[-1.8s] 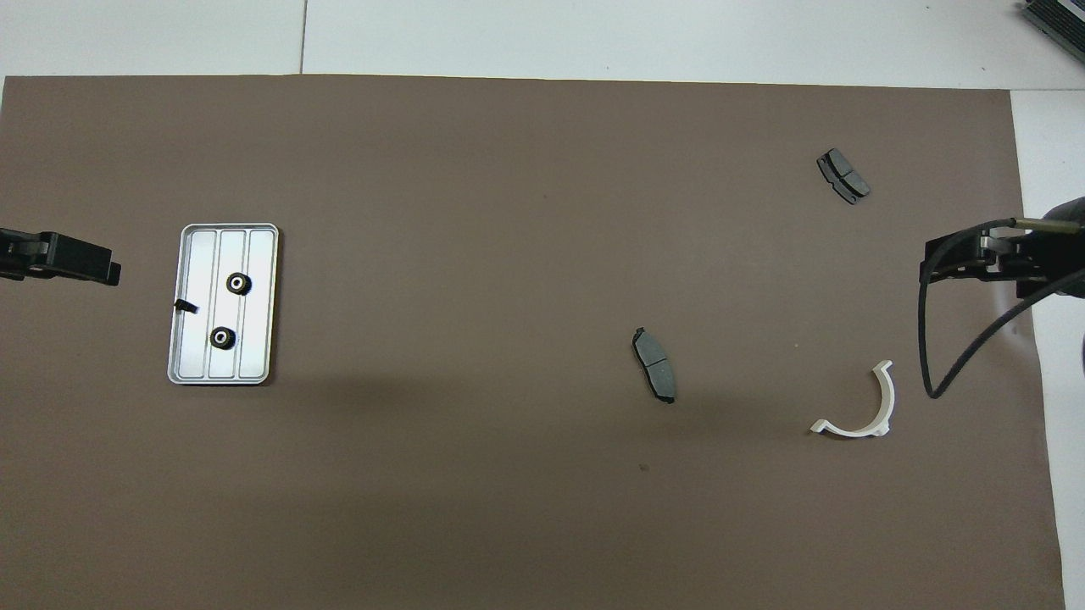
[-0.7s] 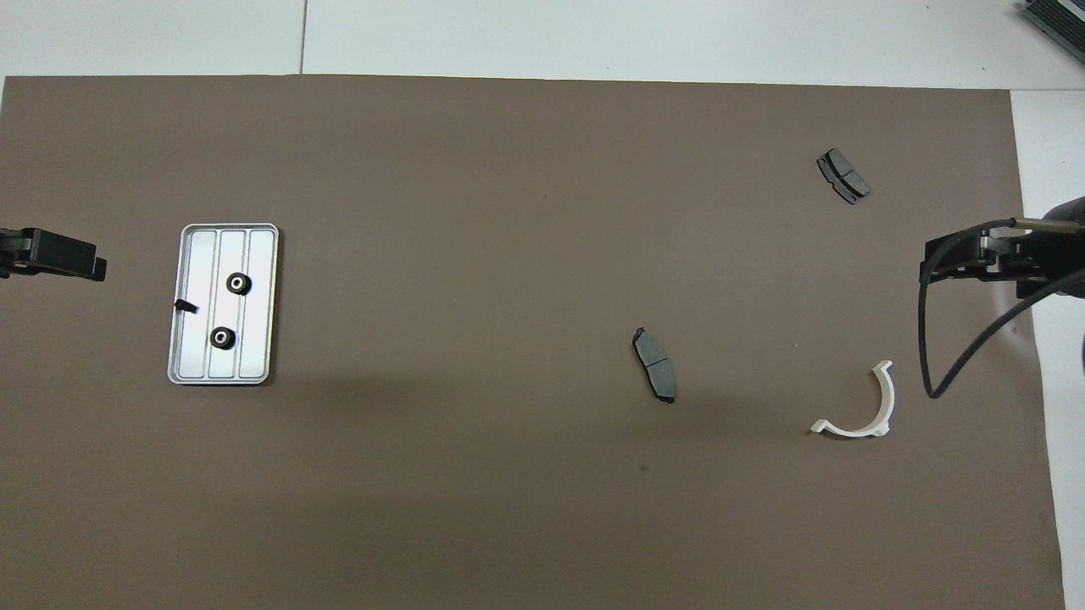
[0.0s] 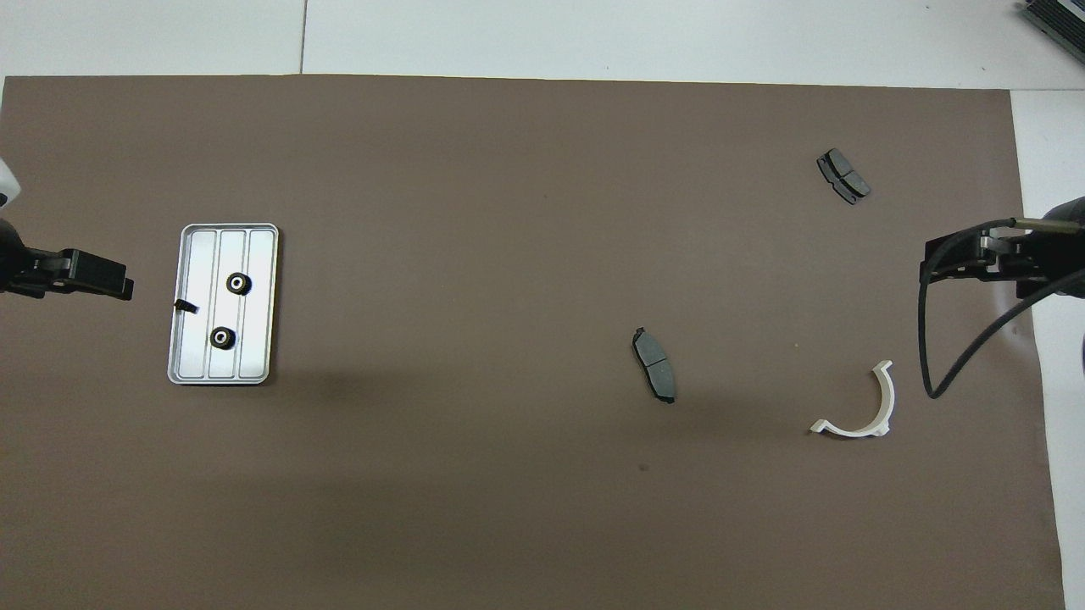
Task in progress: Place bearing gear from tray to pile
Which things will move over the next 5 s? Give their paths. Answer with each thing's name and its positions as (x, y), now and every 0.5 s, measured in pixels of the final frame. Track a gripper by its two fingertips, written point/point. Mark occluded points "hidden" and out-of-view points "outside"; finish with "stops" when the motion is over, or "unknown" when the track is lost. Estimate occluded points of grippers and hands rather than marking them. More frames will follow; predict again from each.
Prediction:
black bearing gear: (239, 283) (239, 283) (239, 283) (239, 283) (239, 283) (239, 283) (239, 283) (239, 283) (239, 283) (238, 264) (319, 263)
robot's left gripper: (118, 287)/(34, 286) (166, 281)/(92, 280) (209, 262)/(144, 261) (244, 262)/(184, 260) (250, 273)/(192, 271) (257, 280)/(211, 278) (254, 282)/(218, 280) (249, 282)/(223, 281) (247, 282)/(225, 281) (239, 264)/(217, 263) (310, 265)/(287, 266)

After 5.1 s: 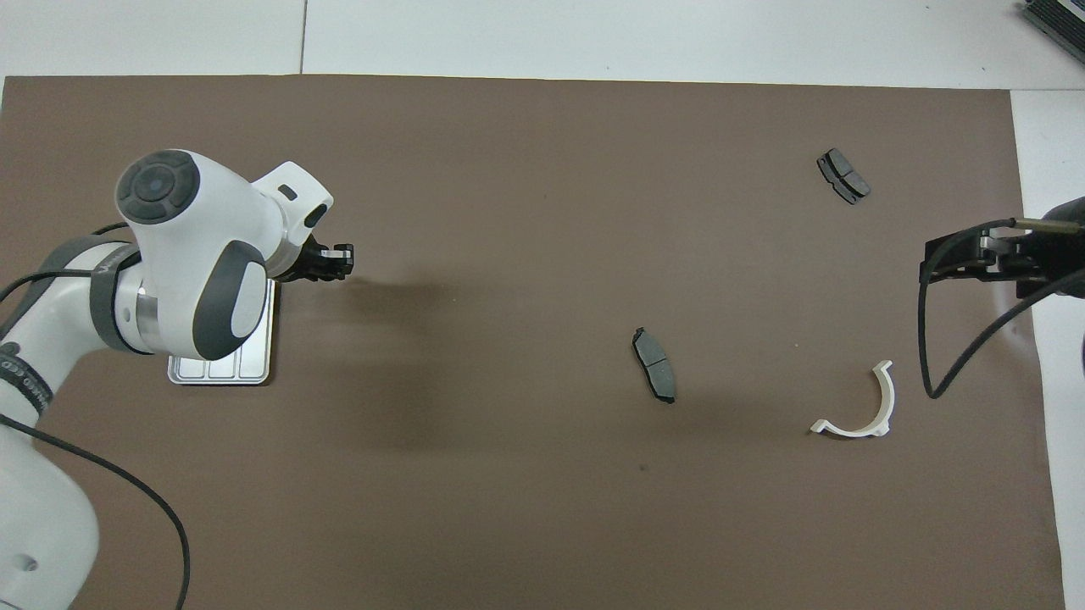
black bearing gear: (339, 264) (417, 273) (466, 283) (518, 302) hidden hidden (534, 324) (534, 324) (534, 324) hidden hidden
robot's left gripper: (332, 267)/(309, 269) (436, 287)/(413, 291) (506, 310)/(484, 314) (532, 314)/(510, 318) (560, 312)/(504, 325) (513, 287)/(455, 305) (379, 276)/(316, 287) (288, 291)/(223, 297) (245, 277)/(181, 285) (243, 291)/(181, 300) (245, 308)/(192, 316)
robot's right gripper: (1020, 285)/(928, 271) (1020, 285)/(928, 271) (1020, 285)/(928, 271) (1014, 284)/(922, 272) (1013, 278)/(921, 265) (920, 257)/(836, 250) (753, 252)/(681, 243) (647, 266)/(579, 256) (579, 278)/(516, 268) (551, 289)/(491, 282) (560, 313)/(506, 308)

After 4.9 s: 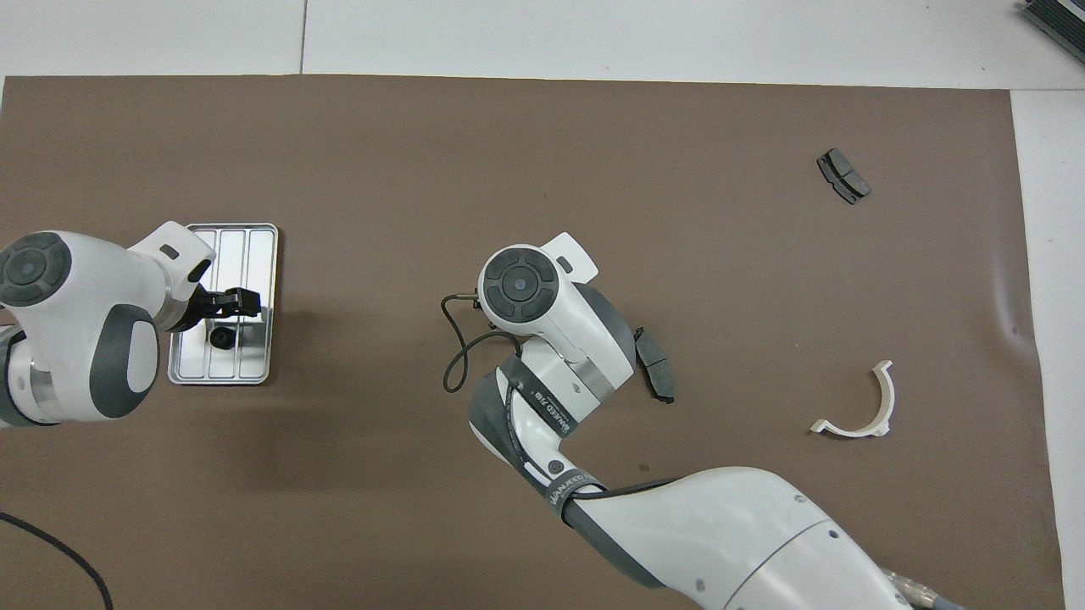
black bearing gear: (222, 337) (222, 337) (222, 337) (223, 337) (227, 336) (226, 320) (272, 302) (334, 297) (457, 304) (537, 317) (532, 324)
robot's left gripper: (247, 305)/(191, 314) (238, 316)/(192, 324) (235, 326)/(196, 333) (233, 328)/(199, 334) (232, 328)/(209, 332) (229, 320)/(205, 323) (264, 300)/(240, 304) (368, 302)/(345, 309) (489, 300)/(468, 309) (542, 308)/(507, 323) (517, 288)/(464, 315)
robot's right gripper: (558, 307)/(504, 302) (553, 318)/(517, 315) (548, 321)/(527, 320) (611, 274)/(589, 272) (730, 255)/(708, 255) (809, 262)/(788, 262) (817, 266)/(796, 266) (838, 260)/(785, 260) (829, 238)/(766, 236) (808, 224)/(739, 222) (770, 223)/(700, 221)

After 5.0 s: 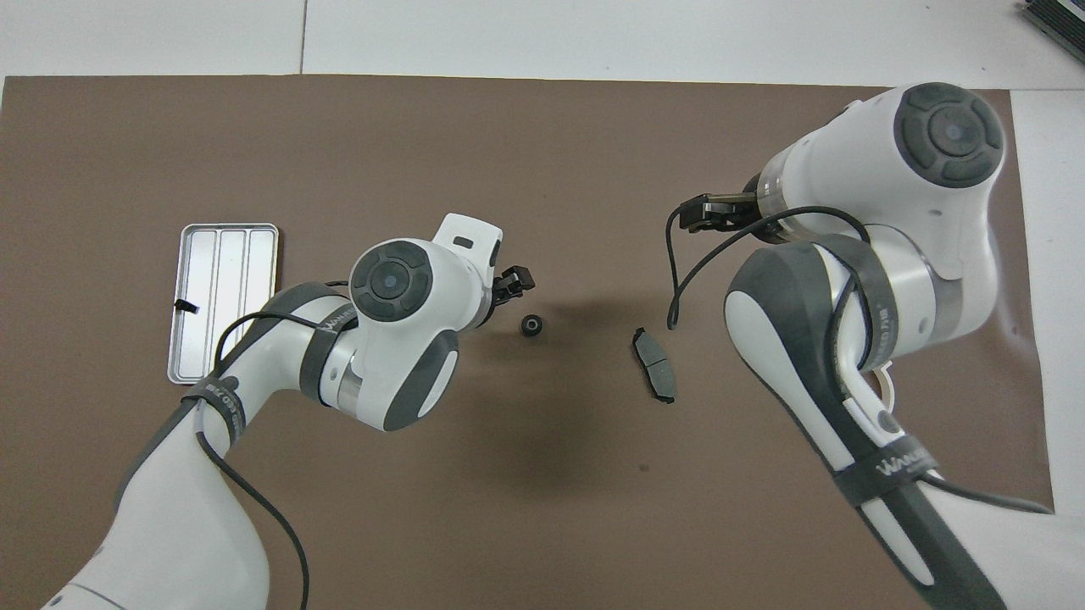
black bearing gear: (532, 324) (532, 324) hidden hidden hidden hidden hidden hidden hidden (731, 325) (731, 325)
robot's left gripper: (512, 285)/(458, 313) (373, 266)/(313, 288) (262, 272)/(200, 280) (201, 280)/(147, 279) (195, 286)/(153, 283) (200, 289)/(158, 286) (206, 284)/(165, 283) (216, 282)/(174, 284) (235, 276)/(192, 285) (219, 272)/(176, 282) (199, 279)/(156, 291)
robot's right gripper: (765, 225)/(694, 222) (644, 267)/(577, 261) (561, 311)/(500, 310) (549, 318)/(500, 320) (553, 319)/(511, 320) (546, 320)/(520, 322) (558, 301)/(537, 301) (645, 265)/(623, 263) (715, 297)/(692, 296) (748, 318)/(724, 320) (787, 291)/(724, 293)

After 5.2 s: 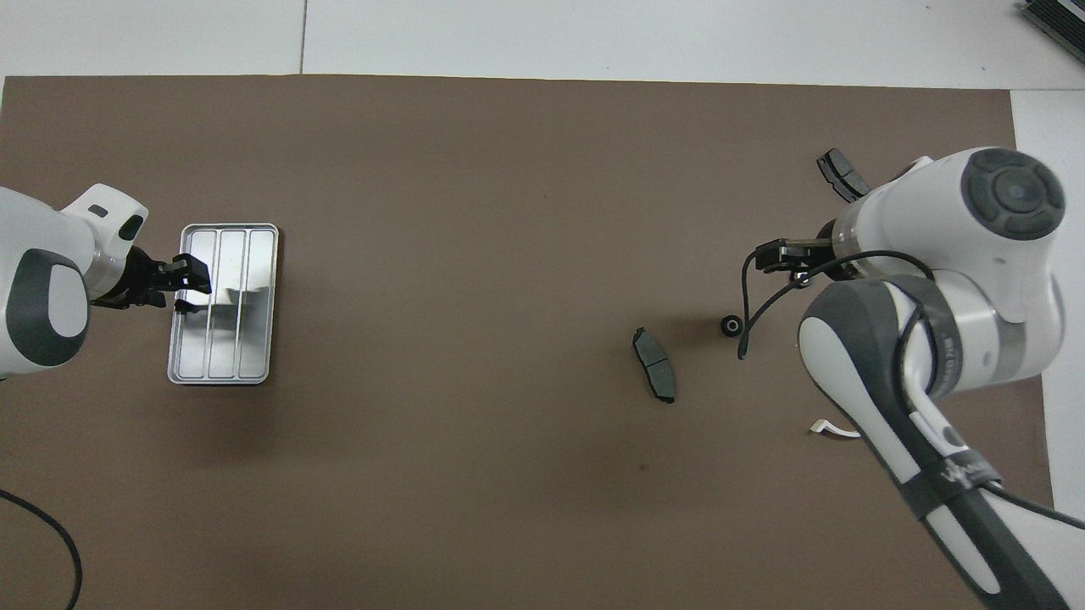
robot's left gripper: (200, 283)/(157, 296) (208, 289)/(165, 302) (223, 281)/(181, 296) (248, 275)/(206, 290) (238, 275)/(196, 290) (220, 280)/(181, 295) (215, 290)/(179, 303) (214, 294)/(183, 304) (210, 295)/(189, 303) stops
robot's right gripper: (840, 264)/(772, 261) (956, 240)/(874, 229) (1003, 254)/(914, 240) (1023, 267)/(929, 252) stops

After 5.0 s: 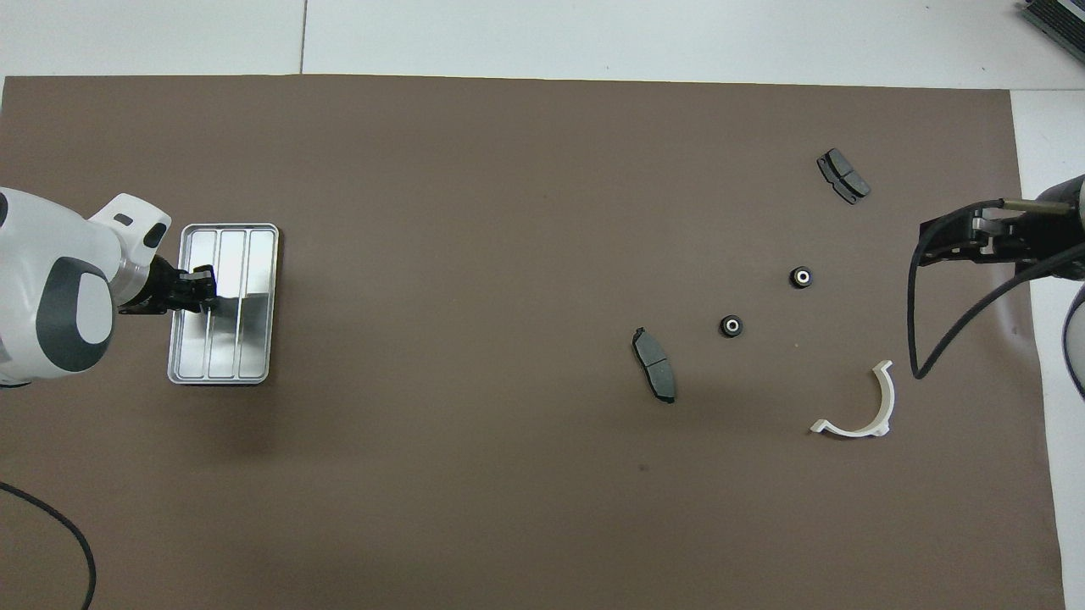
small narrow black gear: (203, 300) (205, 278) (269, 275) (346, 274) (444, 276) (507, 288) (497, 298) (487, 304) (488, 305) hidden hidden
robot's left gripper: (207, 297)/(193, 301) (207, 276)/(193, 280) (284, 276)/(270, 281) (383, 284)/(369, 290) (474, 292)/(461, 299) (508, 284)/(468, 306) (455, 246)/(404, 280) (314, 248)/(249, 269) (202, 241)/(131, 252) (174, 196)/(97, 207) (151, 194)/(71, 203)
robot's right gripper: (1019, 267)/(925, 254) (1019, 267)/(925, 254) (1019, 267)/(925, 254) (1019, 267)/(925, 254) (1017, 267)/(924, 254) (977, 254)/(890, 243) (852, 235)/(776, 226) (710, 230)/(642, 220) (606, 231)/(543, 220) (542, 266)/(486, 260) (514, 285)/(465, 282)

